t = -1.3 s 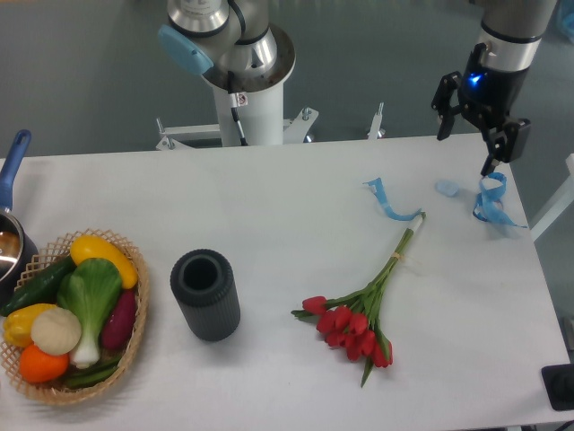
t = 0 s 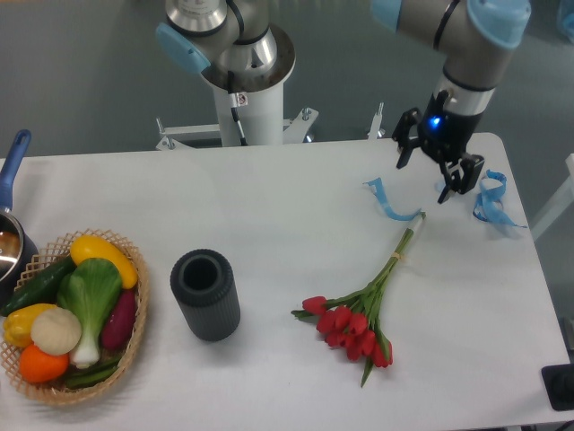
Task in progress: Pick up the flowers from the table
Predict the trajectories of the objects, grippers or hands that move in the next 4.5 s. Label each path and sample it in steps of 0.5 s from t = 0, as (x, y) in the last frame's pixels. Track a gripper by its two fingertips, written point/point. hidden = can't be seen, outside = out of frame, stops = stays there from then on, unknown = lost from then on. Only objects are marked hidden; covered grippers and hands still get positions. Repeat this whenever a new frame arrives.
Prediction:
bouquet of red tulips: (362, 309) (362, 309) (362, 309) (362, 309) (362, 309) (360, 307) (359, 306) (359, 298) (360, 267) (377, 241)
gripper: (437, 199)/(400, 167) (433, 241)/(393, 211) (409, 272)/(373, 241) (407, 286)/(370, 256) (395, 288)/(361, 259) (386, 284)/(372, 272) (389, 278)/(383, 273) (389, 282)/(381, 277) (380, 257)/(370, 253) (386, 239)/(375, 234)

